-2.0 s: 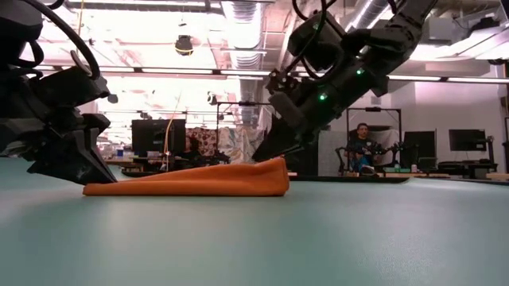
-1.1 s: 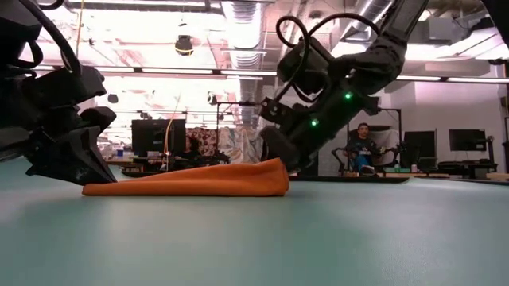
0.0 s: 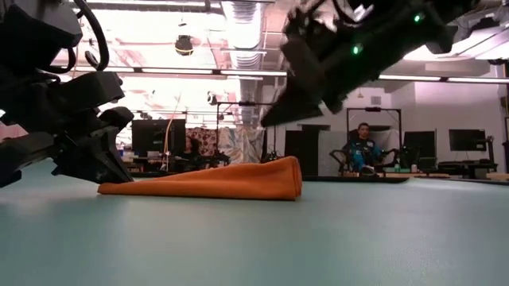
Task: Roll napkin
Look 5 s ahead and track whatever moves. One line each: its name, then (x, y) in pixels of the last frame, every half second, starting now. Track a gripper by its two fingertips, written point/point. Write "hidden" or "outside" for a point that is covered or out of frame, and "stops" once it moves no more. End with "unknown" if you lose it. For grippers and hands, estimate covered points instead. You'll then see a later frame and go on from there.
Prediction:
robot's left gripper: (117, 199)/(117, 199) (116, 200)/(116, 200) (126, 183)/(126, 183) (137, 122)/(137, 122) (137, 137)/(137, 137) (137, 188)/(137, 188) (125, 211)/(125, 211) (122, 213)/(122, 213) (121, 215)/(121, 215) stops
robot's right gripper: (258, 130)/(258, 130) (253, 176)/(254, 176) (265, 204)/(266, 204) (264, 204)/(265, 203) (263, 204)/(264, 203) (263, 204)/(264, 204) (257, 132)/(261, 132) (245, 172)/(246, 169) (254, 203)/(255, 202) (257, 108)/(257, 108) (281, 149)/(277, 147)

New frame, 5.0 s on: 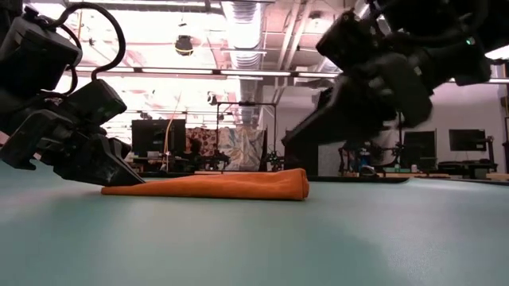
orange cloth napkin: (211, 186) (209, 187) (207, 187) (204, 188) (211, 187) (211, 186) (213, 188) (207, 184) (197, 180) (191, 178) (189, 177)
robot's left gripper: (119, 216)/(119, 216) (119, 216)/(119, 216) (116, 217)/(116, 217) (121, 195)/(121, 195) (152, 180)/(152, 180) (181, 165)/(181, 165) (171, 193)/(171, 193) (135, 210)/(135, 210) (122, 214)/(122, 214) (112, 217)/(112, 217) (110, 218)/(110, 218)
robot's right gripper: (281, 149)/(277, 147) (285, 224)/(282, 203) (295, 229)/(297, 216) (297, 226)/(298, 224) (291, 226)/(291, 224) (291, 227)/(292, 225) (296, 236)/(297, 234) (289, 173)/(290, 175) (281, 177)/(283, 179) (273, 172)/(276, 175) (267, 168)/(269, 170)

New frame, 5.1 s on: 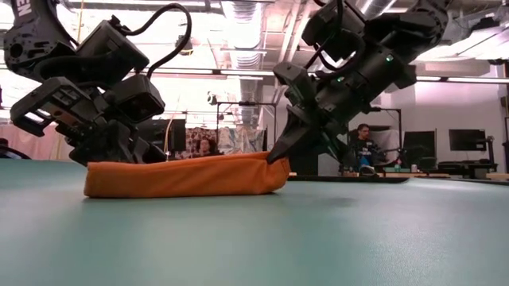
orange cloth napkin: (188, 177) (195, 178) (199, 177) (199, 176) (197, 175) (199, 173) (206, 175) (220, 176) (228, 176) (231, 177) (226, 176)
robot's left gripper: (111, 218)/(111, 218) (129, 211)/(129, 211) (177, 164)/(177, 164) (205, 184)/(205, 184) (201, 196)/(201, 196) (205, 195)/(205, 195) (226, 200)/(226, 200) (236, 218)/(236, 218) stops
robot's right gripper: (267, 168)/(269, 170) (268, 170)/(271, 172) (274, 176)/(277, 178) (271, 172)/(273, 174) (267, 169)/(270, 171) (269, 171)/(271, 173) (261, 161)/(263, 163) (288, 186)/(290, 187) (308, 191)/(311, 193) (307, 182)/(309, 183) (297, 179)/(299, 180)

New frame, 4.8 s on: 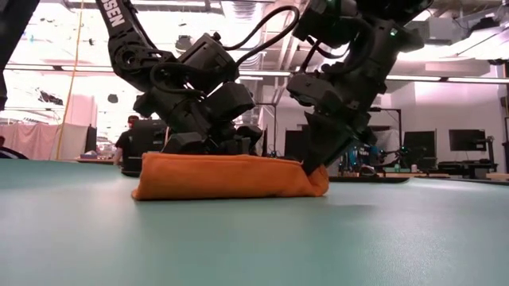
orange cloth napkin: (228, 177) (223, 173) (220, 177) (215, 178) (212, 179) (211, 179) (208, 179) (205, 177) (207, 179) (202, 178) (203, 175)
robot's left gripper: (237, 218)/(237, 218) (238, 217)/(238, 217) (236, 217)/(236, 217) (214, 196)/(214, 196) (172, 168)/(172, 168) (132, 194)/(132, 194) (109, 209)/(109, 209) (107, 211)/(107, 211) (138, 138)/(138, 138) (208, 148)/(208, 148) (218, 198)/(218, 198)
robot's right gripper: (298, 178)/(300, 179) (292, 177)/(294, 178) (294, 193)/(296, 194) (298, 218)/(301, 218) (302, 221)/(305, 221) (291, 204)/(294, 205) (309, 168)/(310, 170) (291, 165)/(293, 167) (290, 163)/(291, 166) (284, 160)/(285, 163) (280, 157)/(281, 160)

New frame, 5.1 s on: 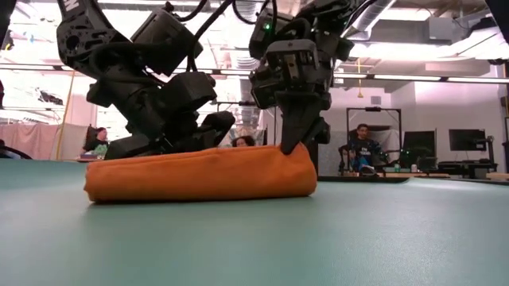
orange cloth napkin: (204, 175) (193, 173) (187, 173) (185, 174) (183, 175) (180, 175) (180, 177) (182, 182) (184, 186) stops
robot's left gripper: (218, 198)/(218, 198) (217, 198)/(217, 198) (215, 199)/(215, 199) (216, 199)/(216, 199) (208, 177)/(208, 177) (193, 51)/(193, 51) (167, 146)/(167, 146) (141, 174)/(141, 174) (123, 187)/(123, 187) (120, 189)/(120, 189) (115, 194)/(115, 194)
robot's right gripper: (278, 158)/(279, 161) (266, 170)/(267, 172) (254, 174)/(255, 176) (251, 178)/(252, 180) (252, 198)/(253, 199) (256, 202)/(258, 203) (256, 202)/(258, 204) (256, 204)/(258, 205) (252, 201)/(260, 204) (254, 168)/(262, 173) (222, 111)/(225, 115)

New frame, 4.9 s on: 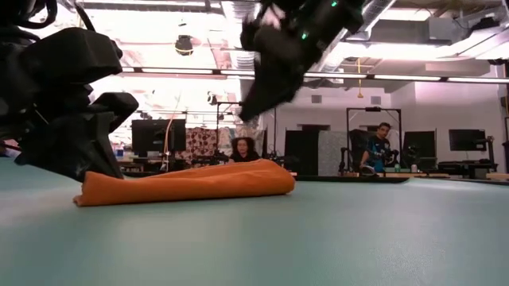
orange cloth napkin: (186, 184) (185, 185) (206, 184) (214, 180) (220, 179) (225, 180) (231, 181) stops
robot's left gripper: (118, 191)/(118, 191) (101, 205)/(101, 205) (126, 202)/(126, 202) (146, 190)/(146, 190) (159, 189)/(159, 189) (194, 173)/(194, 173) (208, 127)/(208, 127) (201, 133)/(201, 133) (188, 154)/(188, 154) (180, 153)/(180, 153) (179, 165)/(179, 165)
robot's right gripper: (236, 121)/(240, 125) (247, 163)/(248, 165) (263, 182)/(266, 183) (239, 137)/(243, 139) (240, 138)/(244, 139) (253, 145)/(256, 146) (263, 166)/(266, 166) (257, 196)/(261, 197) (263, 201)/(267, 202) (262, 196)/(265, 197) (257, 184)/(261, 185)

